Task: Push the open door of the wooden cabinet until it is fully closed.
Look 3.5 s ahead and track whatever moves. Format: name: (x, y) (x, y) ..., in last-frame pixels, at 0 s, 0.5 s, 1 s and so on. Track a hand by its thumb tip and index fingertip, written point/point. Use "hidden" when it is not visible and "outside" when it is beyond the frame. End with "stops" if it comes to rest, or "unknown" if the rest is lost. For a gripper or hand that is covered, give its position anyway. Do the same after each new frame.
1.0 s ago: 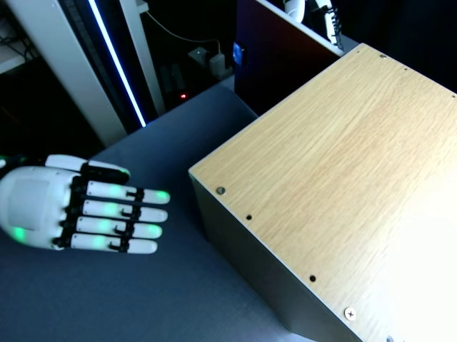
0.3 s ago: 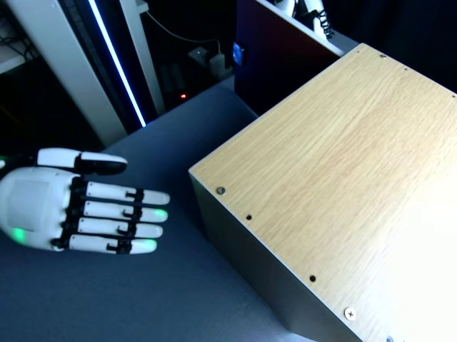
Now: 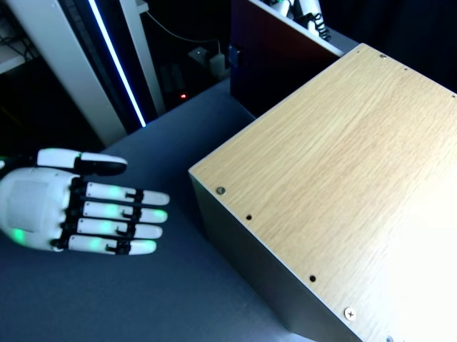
reddish-brown cabinet door: (273, 68) (265, 74) (257, 82) (249, 100) (250, 120) (253, 134) hidden hidden
right robot hand: (275, 25)/(313, 54) (263, 34)/(303, 63) (258, 46)/(293, 73) (249, 61)/(284, 87) (244, 76)/(278, 100) (249, 85)/(283, 108) (250, 74)/(283, 104) (241, 53)/(268, 99)

